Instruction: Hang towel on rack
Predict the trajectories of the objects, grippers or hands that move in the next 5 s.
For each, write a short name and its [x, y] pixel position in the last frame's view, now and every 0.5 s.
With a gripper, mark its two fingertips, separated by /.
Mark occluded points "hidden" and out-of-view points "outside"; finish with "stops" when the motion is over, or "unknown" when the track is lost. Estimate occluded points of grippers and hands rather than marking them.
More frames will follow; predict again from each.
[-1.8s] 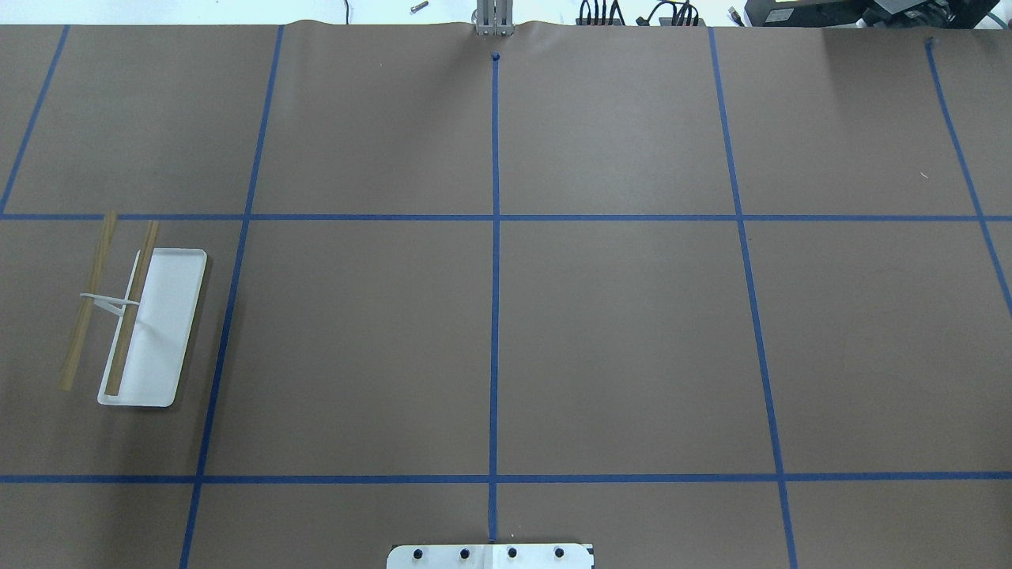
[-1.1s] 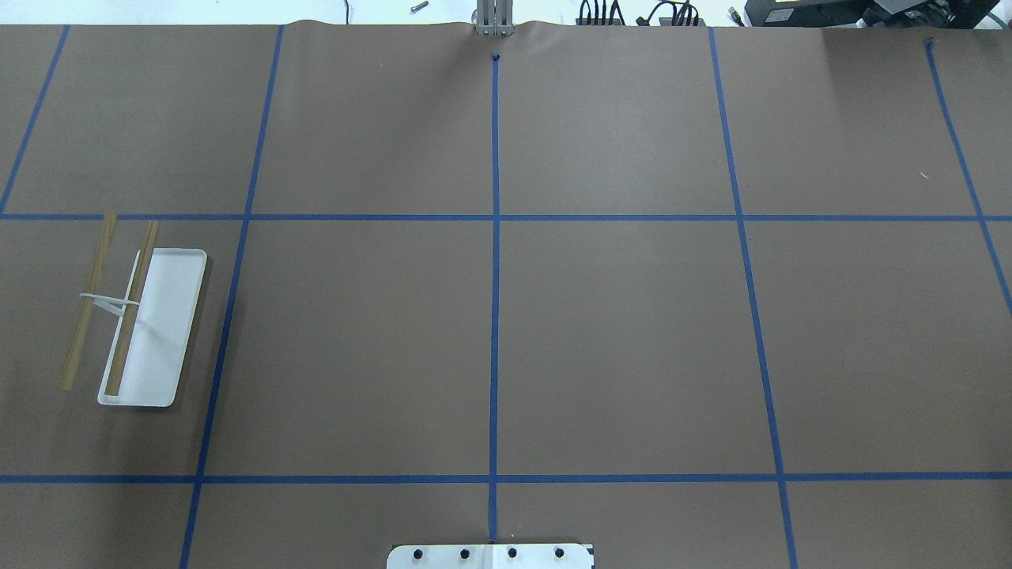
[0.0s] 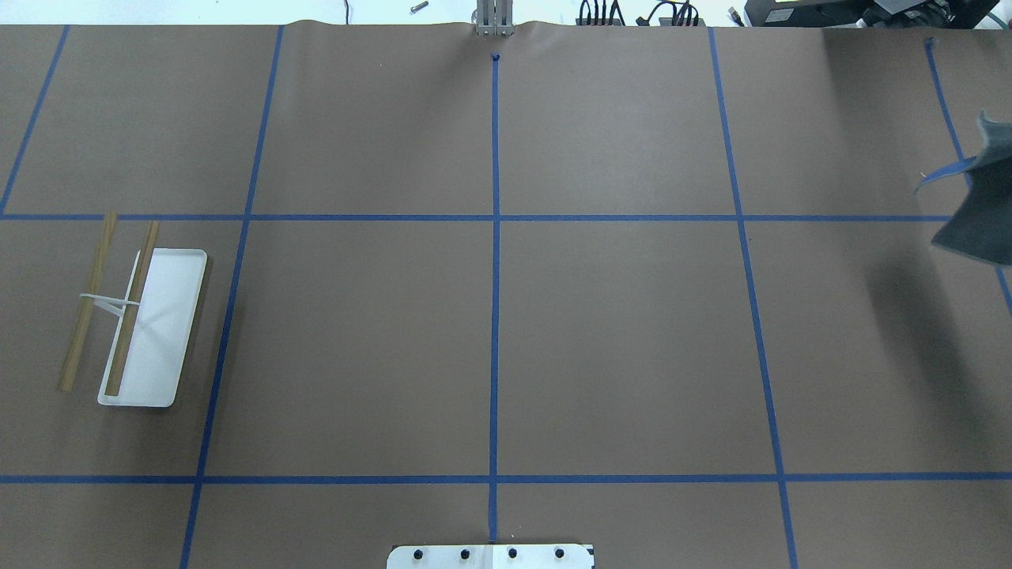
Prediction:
grey and blue towel: [984, 199] [875, 199] [769, 198] [687, 192] [625, 215] [585, 243] [572, 252] [566, 257] [561, 262] [576, 262] [528, 232]
robot's left gripper: outside outside/[5, 149] [101, 130]/[156, 107] [276, 148]/[329, 106] [386, 179]/[435, 128] [460, 201]/[513, 147] [498, 203]/[551, 147] [525, 222]/[579, 166] [553, 221]/[582, 191] [563, 201]/[565, 199] [523, 184]/[524, 183]
robot's right gripper: outside [916, 162]/[917, 161] [799, 162]/[801, 162] [713, 151]/[715, 151] [647, 181]/[649, 181] [603, 212]/[604, 212] [588, 226]/[590, 226] [575, 224]/[576, 224] [576, 226]/[578, 226] [590, 234]/[592, 234] [604, 255]/[642, 252]

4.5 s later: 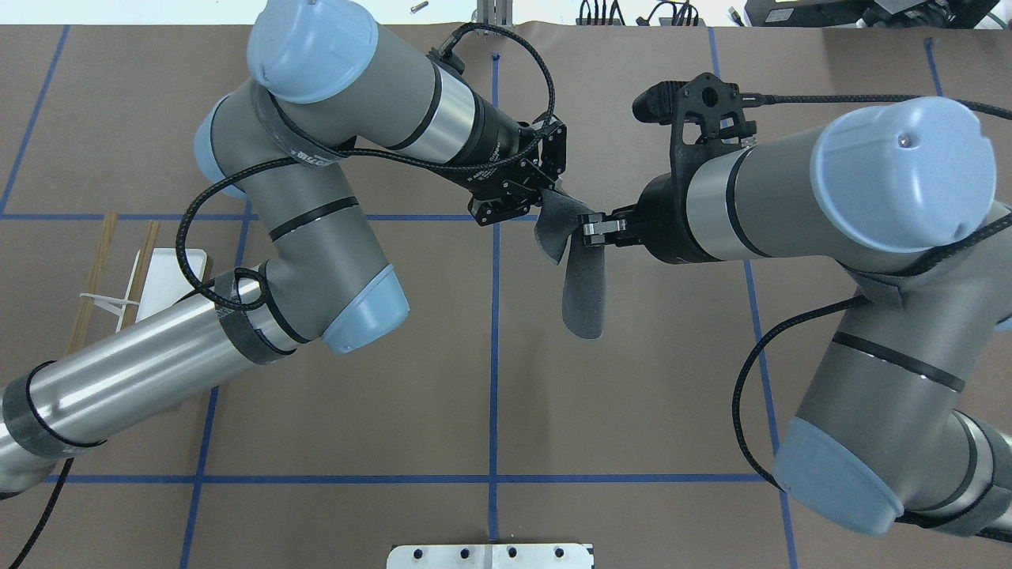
grey and blue towel: [576, 262] [528, 232] [421, 216] [304, 236] [160, 242] [106, 255] [104, 258] [114, 260] [129, 261] stops
robot's left gripper: [563, 201]/[565, 199] [523, 184]/[524, 183] [409, 174]/[410, 173] [291, 200]/[292, 198] [130, 209]/[131, 208] [47, 229]/[48, 228] [31, 232]/[32, 231] [38, 231]/[54, 223] [23, 246]/[78, 219] outside/[13, 224] outside
robot's right gripper: [590, 234]/[592, 234] [604, 255]/[642, 252] [649, 246]/[717, 243] [709, 212]/[776, 213] [755, 183]/[820, 189] [763, 176]/[828, 184] [762, 174]/[826, 182] [771, 168]/[834, 177] [806, 154]/[869, 167] [915, 160]/[984, 165] outside

